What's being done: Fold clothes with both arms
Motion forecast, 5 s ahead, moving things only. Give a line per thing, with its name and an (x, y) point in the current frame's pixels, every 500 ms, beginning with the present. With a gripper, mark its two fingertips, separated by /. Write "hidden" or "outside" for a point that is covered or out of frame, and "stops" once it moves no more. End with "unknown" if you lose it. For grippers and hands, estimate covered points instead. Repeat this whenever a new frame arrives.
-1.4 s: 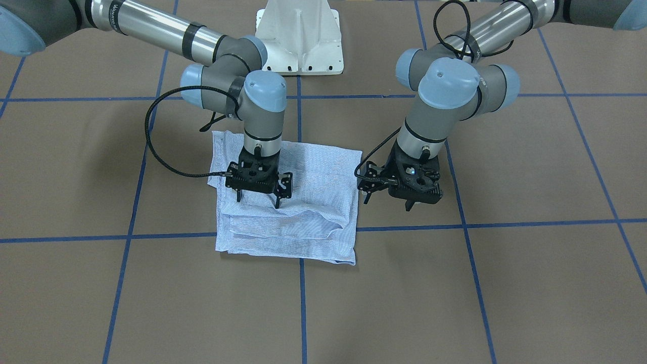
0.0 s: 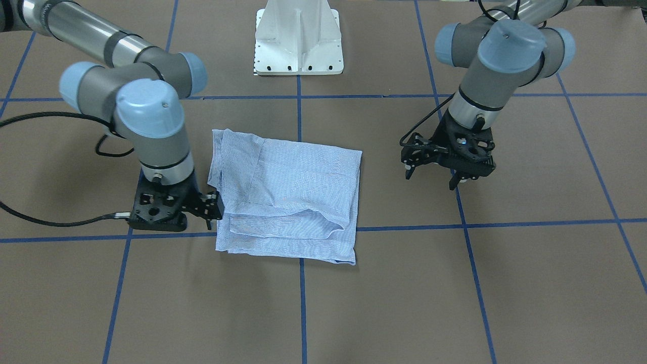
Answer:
robot's left gripper: (449, 188)/(409, 178) (554, 184)/(508, 170) outside/(613, 154) outside outside outside outside outside stops
robot's right gripper: (208, 226)/(165, 223) (87, 194)/(36, 198) outside outside outside outside outside outside outside outside outside

